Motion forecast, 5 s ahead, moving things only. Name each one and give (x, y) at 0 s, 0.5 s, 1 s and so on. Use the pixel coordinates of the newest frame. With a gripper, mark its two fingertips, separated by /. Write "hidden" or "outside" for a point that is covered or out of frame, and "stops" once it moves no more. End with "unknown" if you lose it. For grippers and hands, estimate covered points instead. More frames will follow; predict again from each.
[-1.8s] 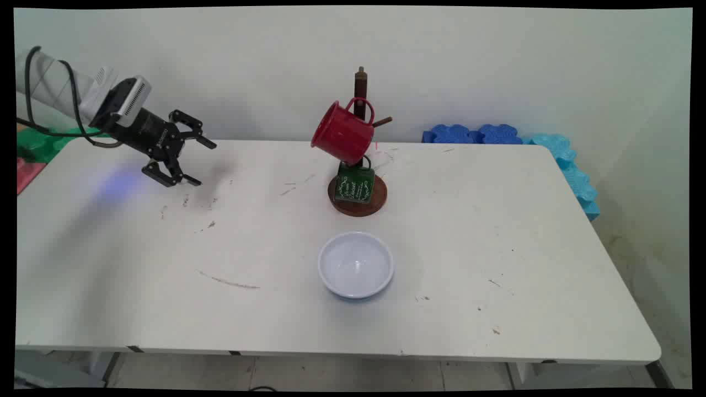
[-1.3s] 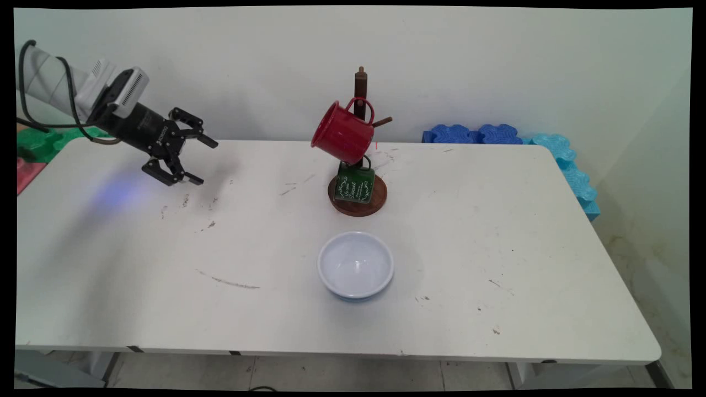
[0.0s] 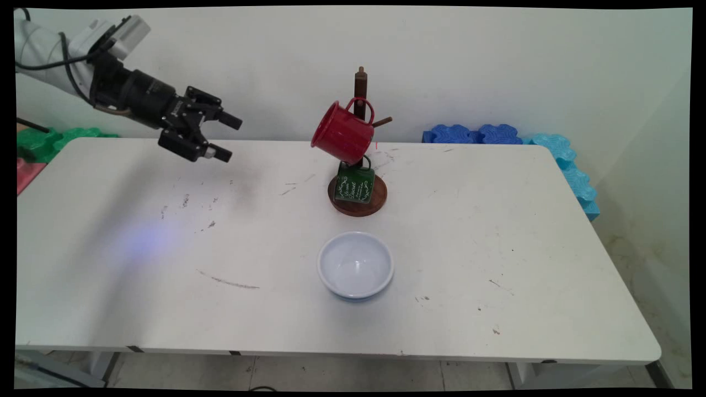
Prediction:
black robot gripper: (229, 158)/(240, 125) (257, 149)/(263, 119) (287, 148)/(288, 121) (312, 156)/(309, 131) (330, 157)/(325, 133) (346, 158)/(340, 135) (355, 157)/(349, 135) (358, 154)/(353, 137) (358, 153)/(354, 142) (358, 151)/(355, 144) (359, 146)/(355, 141)

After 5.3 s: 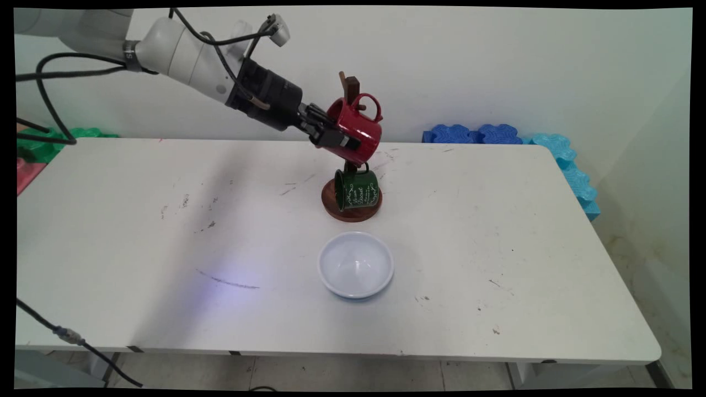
red mug: (353, 130) (352, 132) (357, 136) (357, 143) (333, 152) (299, 156) (272, 156) (255, 157) (250, 162) (252, 173) (255, 180)
black robot gripper: (359, 144)/(355, 139) (358, 147)/(354, 141) (363, 152)/(360, 146) (360, 161)/(357, 154) (335, 172)/(333, 165) (297, 178)/(297, 171) (270, 179)/(270, 172) (252, 180)/(253, 173) (247, 185)/(249, 179) (249, 194)/(251, 188) (251, 201)/(253, 196)

